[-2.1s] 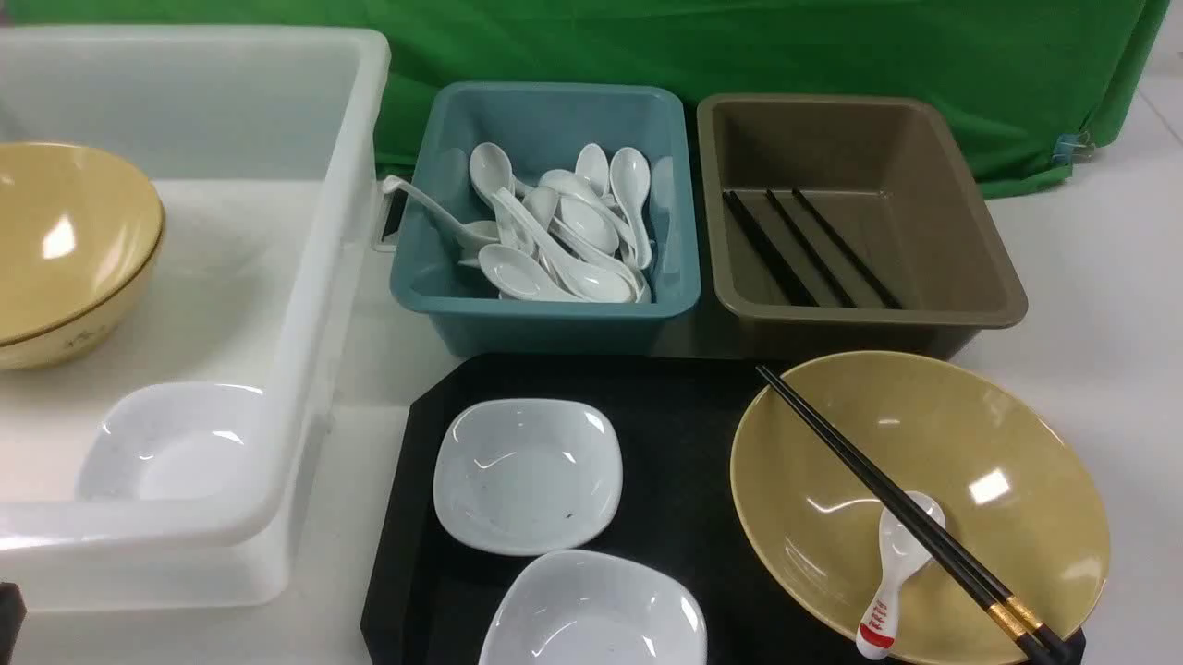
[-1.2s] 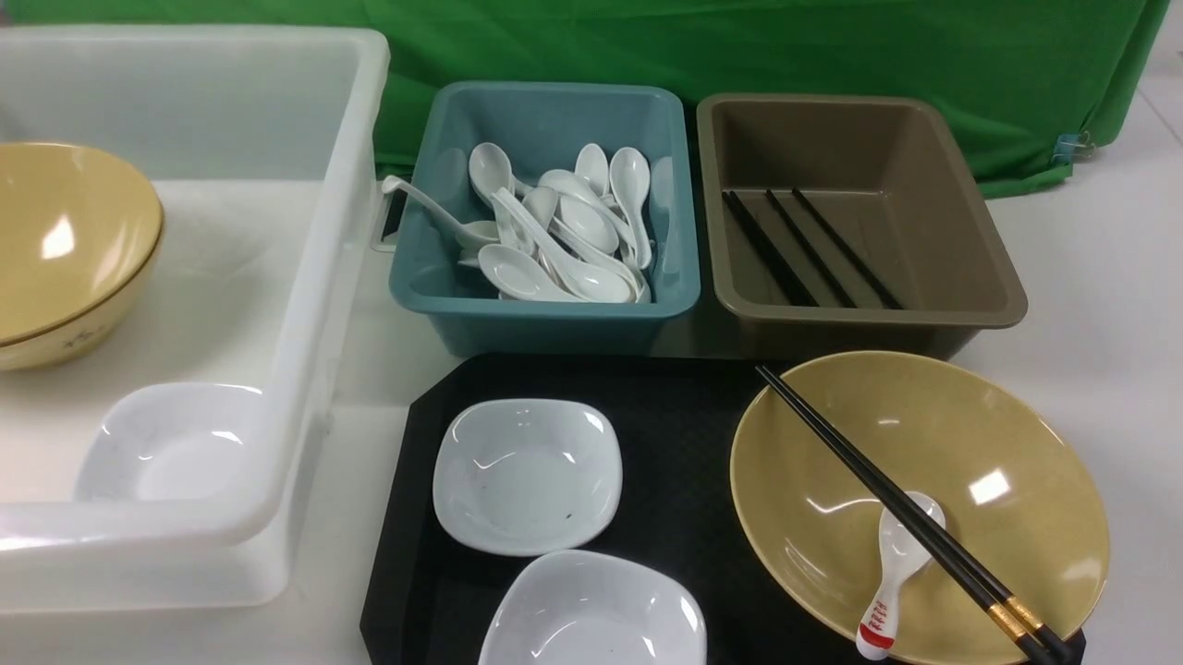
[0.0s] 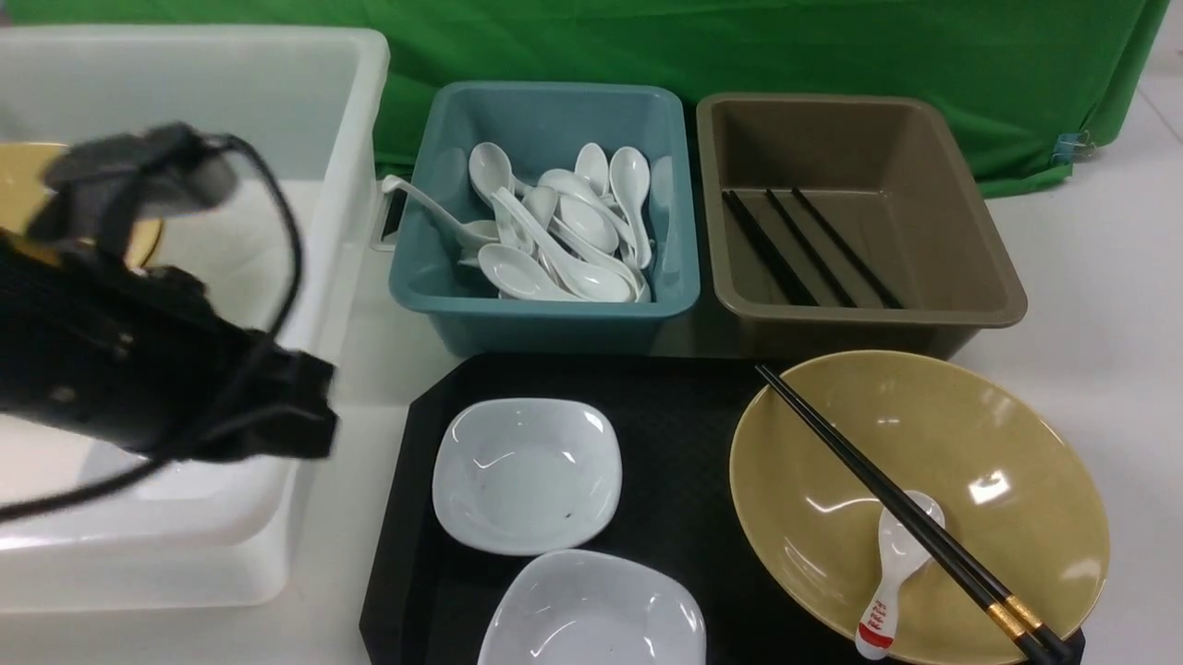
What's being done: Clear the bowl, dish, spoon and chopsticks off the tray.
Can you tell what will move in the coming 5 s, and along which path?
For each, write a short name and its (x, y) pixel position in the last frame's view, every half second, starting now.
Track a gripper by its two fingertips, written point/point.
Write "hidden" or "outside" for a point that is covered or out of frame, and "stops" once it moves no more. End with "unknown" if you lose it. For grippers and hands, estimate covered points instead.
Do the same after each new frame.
black chopsticks with gold bands: (919, 519) (919, 519) (919, 519) (914, 328) (909, 137) (825, 239) stops
white spoon with red mark: (900, 569) (900, 569) (900, 569) (900, 569) (900, 569) (900, 569) (900, 569) (899, 576) (879, 499) (784, 321) (610, 251)
robot's left gripper: (315, 424)/(315, 424) (585, 461)/(585, 461) (609, 406)/(610, 407) (615, 338)/(616, 338) (629, 111)/(629, 112) (659, 284)/(660, 284) (646, 370)/(647, 370) (628, 387)/(628, 388) (616, 386)/(617, 386) (532, 150)/(532, 151) (424, 152)/(424, 152)
robot's right gripper: outside (886, 476)/(942, 453) (871, 517)/(893, 507) (880, 414)/(891, 409) (860, 73)/(871, 71) (820, 189)/(873, 177) (959, 275)/(971, 274) (842, 567)/(934, 573) (867, 598)/(879, 598) (754, 178)/(764, 177) (586, 165)/(636, 164)

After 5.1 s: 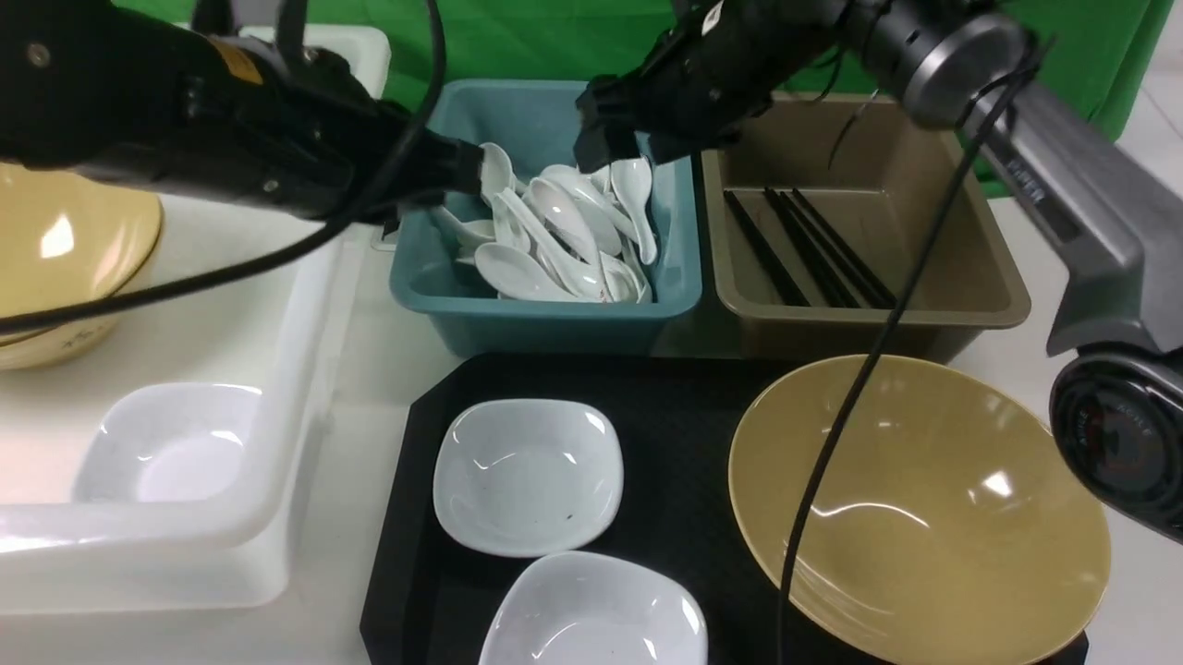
large tan bowl: (919, 514) (919, 514) (919, 514) (924, 521) (542, 211) (70, 66) (20, 177) (37, 228) stops
robot's left gripper: (434, 168)/(435, 168) (664, 396)/(666, 397) (717, 417)/(789, 442) (776, 488)/(784, 490) (456, 91)/(459, 90) outside outside outside (394, 206)/(397, 206) (478, 592)/(527, 607) (481, 614)/(541, 635)
robot's right gripper: (583, 157)/(647, 154) (861, 93)/(863, 92) outside outside (887, 214)/(887, 214) (371, 137)/(372, 137) (329, 156)/(329, 155) (549, 116)/(549, 116) (1035, 246)/(1035, 246) (908, 528)/(908, 527) (856, 545)/(856, 544)

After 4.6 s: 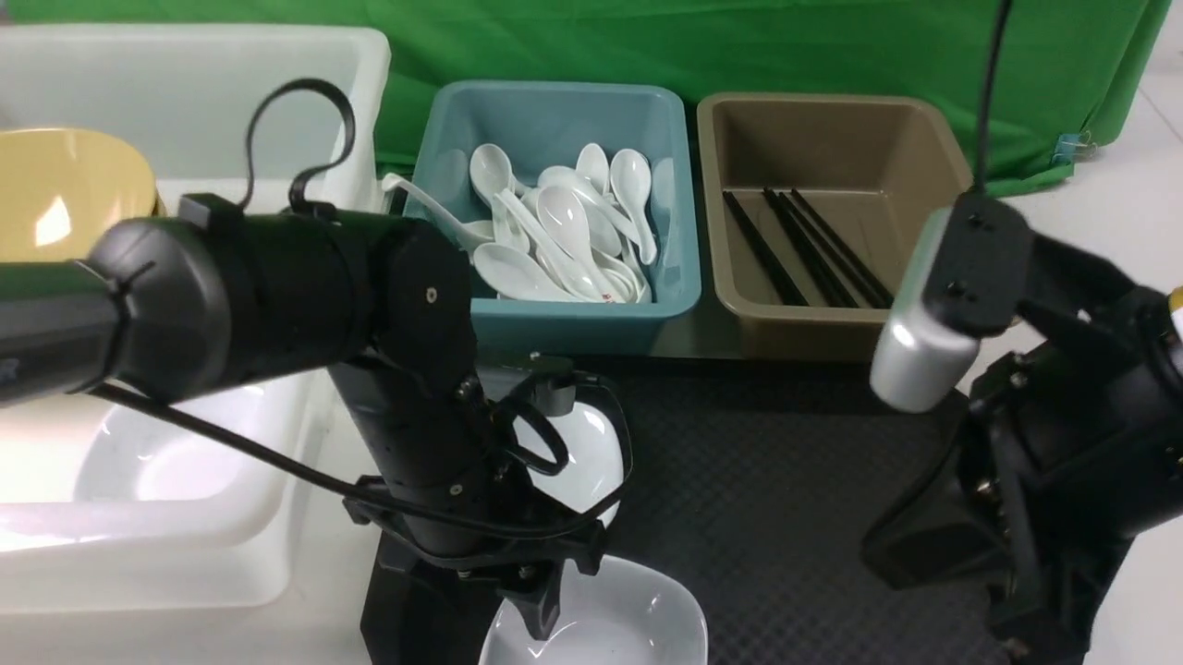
small white dish: (593, 630) (608, 631) (507, 416) (238, 327) (140, 406) (176, 449) stops
small white dish: (527, 475) (527, 475) (527, 475) (527, 475) (527, 475) (527, 475) (527, 475) (525, 477) (540, 369) (242, 284) (88, 327)
robot's left gripper: (476, 587)/(540, 607) (501, 624)/(531, 635) (528, 431)/(531, 431) outside (70, 417)/(83, 416) outside/(71, 258) (532, 472)/(543, 485) (542, 493)/(582, 569) (583, 461)/(585, 464) (261, 70)/(265, 71) (144, 311)/(148, 310)
robot's right gripper: (880, 561)/(881, 560) (856, 545)/(856, 544) (842, 329)/(843, 329) (550, 210)/(550, 210) (391, 281)/(392, 279) (624, 127)/(625, 124) (932, 127)/(935, 124) (970, 128)/(973, 126) (983, 85)/(986, 83) (791, 54)/(793, 52) (406, 272)/(408, 269)

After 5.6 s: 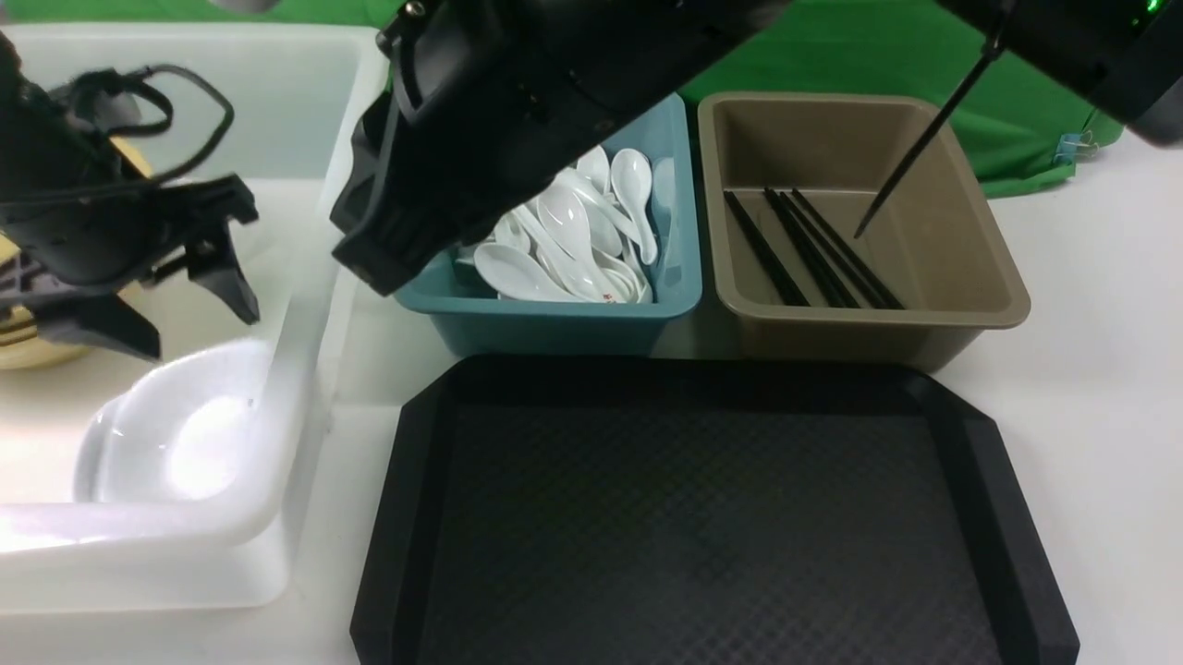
small white dish: (190, 427) (166, 449) stops
robot's left gripper: (158, 331)/(240, 303) (66, 205)/(92, 203) outside (12, 460)/(14, 460) outside outside outside/(1, 596) (12, 595)/(15, 596) stops
robot's right gripper: (354, 226)/(358, 221) (494, 128)/(499, 124) outside outside outside outside outside outside outside outside outside

